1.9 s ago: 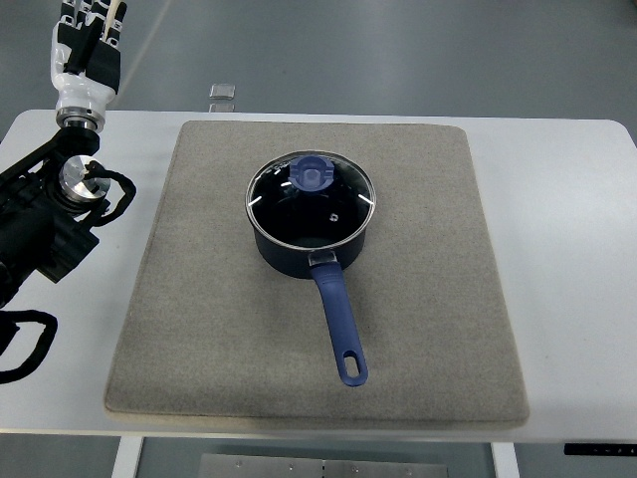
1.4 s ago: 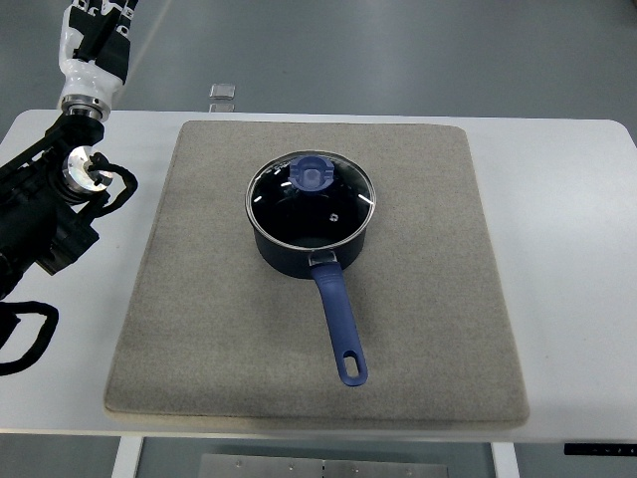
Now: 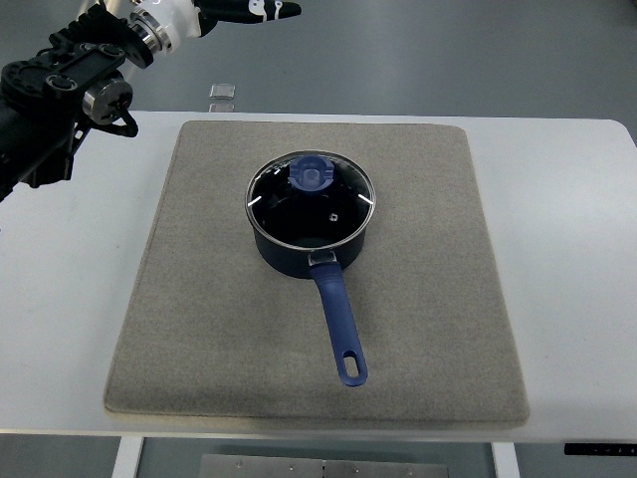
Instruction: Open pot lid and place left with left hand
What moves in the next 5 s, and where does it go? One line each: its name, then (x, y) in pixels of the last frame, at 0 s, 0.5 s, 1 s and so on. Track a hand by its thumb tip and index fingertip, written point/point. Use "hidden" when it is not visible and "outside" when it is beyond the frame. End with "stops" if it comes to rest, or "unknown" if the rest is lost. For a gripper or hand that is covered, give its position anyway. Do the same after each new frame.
white and black robot hand: (301, 10)/(289, 0) (314, 90)/(348, 39) (311, 151)/(379, 88) (297, 158)/(373, 109) (284, 165)/(366, 130) (269, 174)/(358, 153) (269, 182)/(358, 161) (269, 189)/(357, 169) (269, 196)/(356, 176) (268, 201)/(354, 182) (275, 196)/(348, 180)

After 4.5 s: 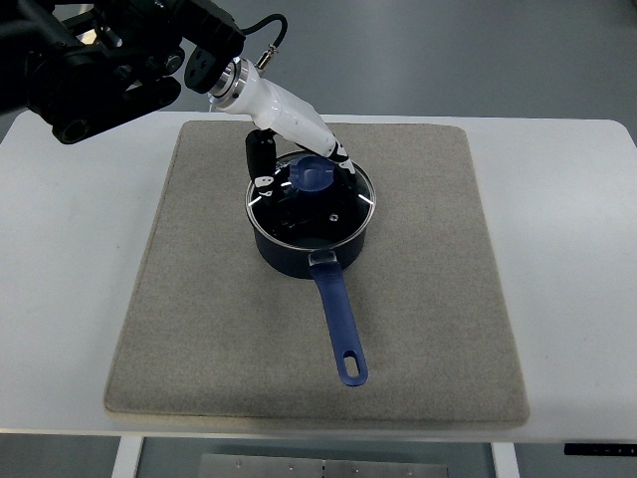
glass lid with blue knob: (311, 199) (308, 198) (306, 197) (304, 195) (303, 184) (283, 157) (232, 137) (188, 152) (169, 184) (174, 206) (188, 212)
white and black robot hand: (268, 201)/(354, 182) (275, 196)/(348, 180) (283, 192)/(342, 178) (289, 188)/(338, 176) (288, 177)/(336, 164) (272, 152)/(310, 141) (225, 134)/(255, 123) (182, 150)/(212, 138) (163, 182)/(194, 172) (168, 204)/(199, 194) (181, 211)/(210, 199)

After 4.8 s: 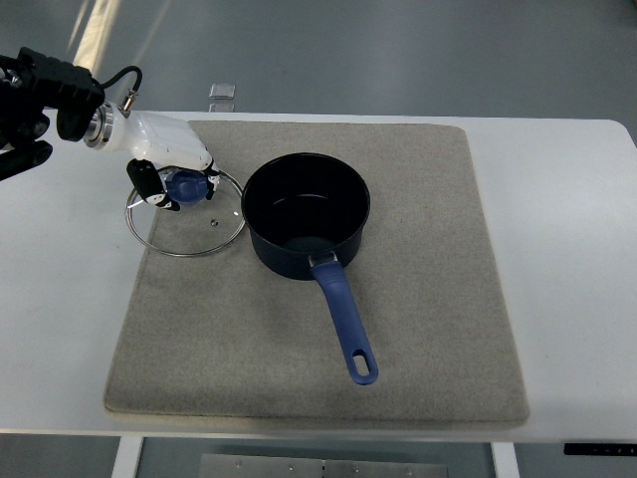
glass lid with blue knob: (186, 211) (190, 214) (193, 217) (197, 220) stops
white and black robot hand: (179, 209)/(209, 198) (182, 213)/(212, 201) (186, 216)/(214, 204) (189, 220)/(217, 206) (187, 223)/(231, 199) (188, 211)/(248, 173) (207, 140)/(255, 92) (220, 13)/(209, 8) (194, 0)/(178, 0) (164, 0)/(150, 0) (141, 0)/(132, 0)

